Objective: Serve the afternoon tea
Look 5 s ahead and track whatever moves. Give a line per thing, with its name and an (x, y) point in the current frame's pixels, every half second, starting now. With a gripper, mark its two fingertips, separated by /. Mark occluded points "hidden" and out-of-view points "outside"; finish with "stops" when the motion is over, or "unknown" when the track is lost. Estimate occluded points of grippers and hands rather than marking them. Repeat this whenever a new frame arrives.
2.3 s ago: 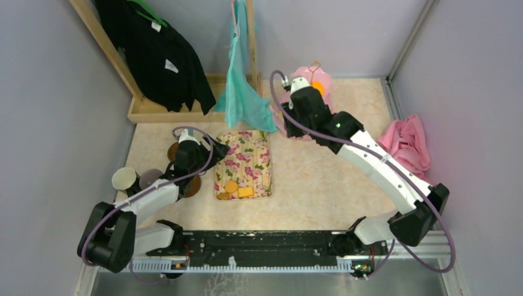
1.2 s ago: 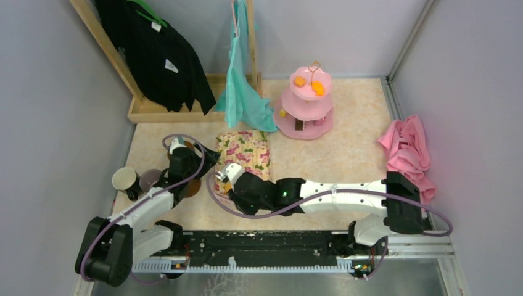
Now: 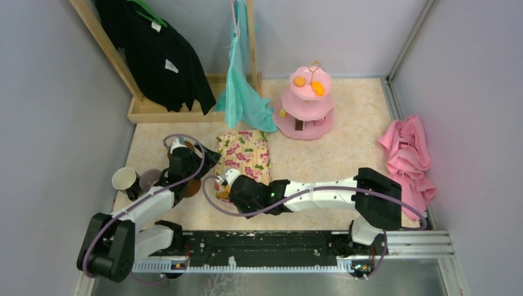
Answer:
round orange biscuit: (231, 187) (231, 186) (232, 182) (234, 175) (237, 165) (238, 153) (238, 153) (238, 153) (238, 153) (238, 152) (239, 148)
round orange biscuit: (224, 195) (225, 191) (227, 189) (231, 182) (233, 175) (235, 170) (235, 170) (235, 170) (235, 170) (234, 169) (235, 166)
pink-tipped serving tongs: (238, 205) (239, 202) (240, 199) (244, 191) (251, 179) (257, 164) (259, 161) (262, 179) (263, 194) stops
robot's right gripper: (240, 210)/(242, 207) (241, 206)/(243, 204) (242, 202)/(244, 200) (244, 198)/(247, 196) (252, 185)/(254, 183) (261, 171)/(263, 170) (262, 167)/(264, 165) (261, 189)/(264, 187) (262, 200)/(264, 198) stops

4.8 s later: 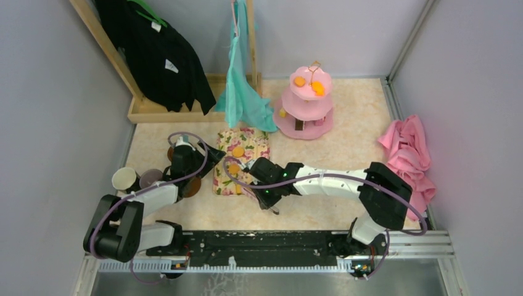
rectangular yellow biscuit: (242, 188) (245, 177) (248, 167) (251, 156) stops
pink-tipped serving tongs: (261, 199) (264, 189) (267, 179) (270, 169) (270, 164) (270, 166) (270, 167) (271, 171) (271, 171) (268, 166) (265, 160)
robot's right gripper: (262, 206)/(265, 204) (265, 196)/(267, 195) (268, 187)/(270, 186) (270, 177)/(272, 176) (269, 171)/(272, 170) (268, 174)/(271, 173) (268, 175)/(270, 175) (270, 180)/(272, 179) (271, 180)/(273, 179) (270, 176)/(272, 175) (265, 171)/(268, 171)

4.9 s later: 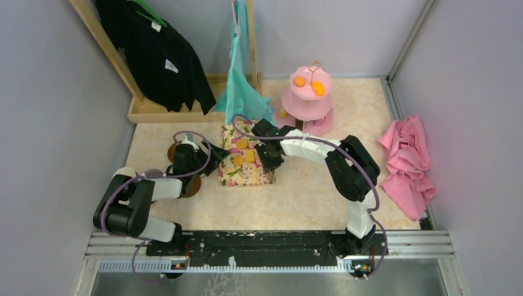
pink-tipped serving tongs: (265, 160) (266, 160) (265, 167) (262, 170) (261, 171) (261, 171) (260, 171) (263, 170) (273, 169) (286, 163) (299, 154)
robot's right gripper: (265, 172)/(268, 171) (268, 169)/(271, 168) (264, 177)/(269, 175) (259, 182)/(266, 180) (260, 182)/(267, 180) (260, 183)/(267, 180) (258, 181)/(266, 179) (262, 181)/(267, 179) (271, 178)/(276, 176) (286, 169)/(292, 167) (297, 160)/(303, 160)

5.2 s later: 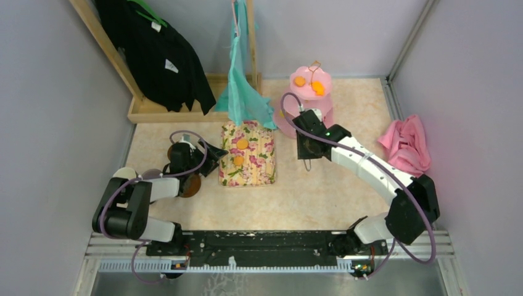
pink-tipped serving tongs: (305, 149) (314, 139) (321, 131) (322, 121) (320, 115) (320, 112) (320, 110) (320, 109) stops
robot's right gripper: (302, 154)/(308, 154) (313, 146)/(319, 147) (316, 137)/(322, 138) (317, 128)/(323, 129) (315, 123)/(321, 124) (315, 120)/(321, 120) (315, 116)/(321, 117) (314, 116)/(322, 117) (314, 115)/(321, 116) stops

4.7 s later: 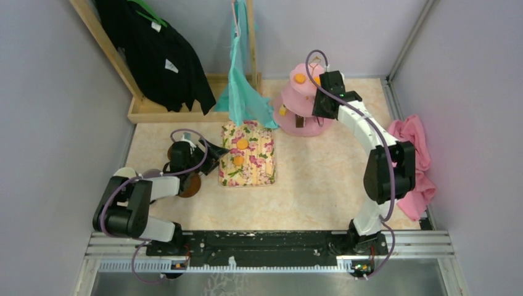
pink-tipped serving tongs: (320, 105) (322, 105) (305, 123) (288, 140) (264, 159) (254, 166) (251, 172) stops
robot's right gripper: (316, 114)/(322, 115) (318, 114)/(324, 116) (317, 120)/(322, 120) (289, 141)/(294, 140) (268, 164)/(272, 162) (260, 175)/(263, 172) (257, 182)/(261, 179) (254, 182)/(259, 178) (252, 180)/(258, 176) stops

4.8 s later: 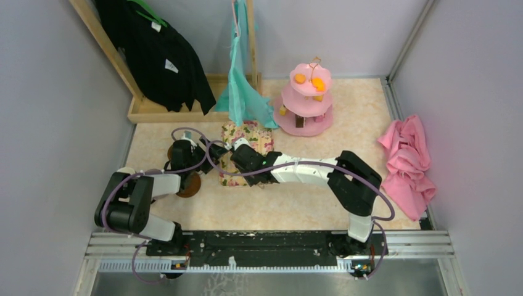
round orange biscuit: hidden (238, 152) (269, 130) hidden hidden hidden hidden hidden hidden hidden hidden
pink-tipped serving tongs: (248, 170) (253, 166) (279, 149) (300, 137) (307, 132) (307, 128) (307, 121) (307, 117) stops
robot's right gripper: (250, 178)/(255, 174) (252, 173)/(257, 170) (273, 155)/(278, 153) (301, 141)/(307, 141) (308, 138)/(313, 138) (305, 132)/(311, 132) (306, 127)/(311, 127) (305, 122)/(311, 123) stops

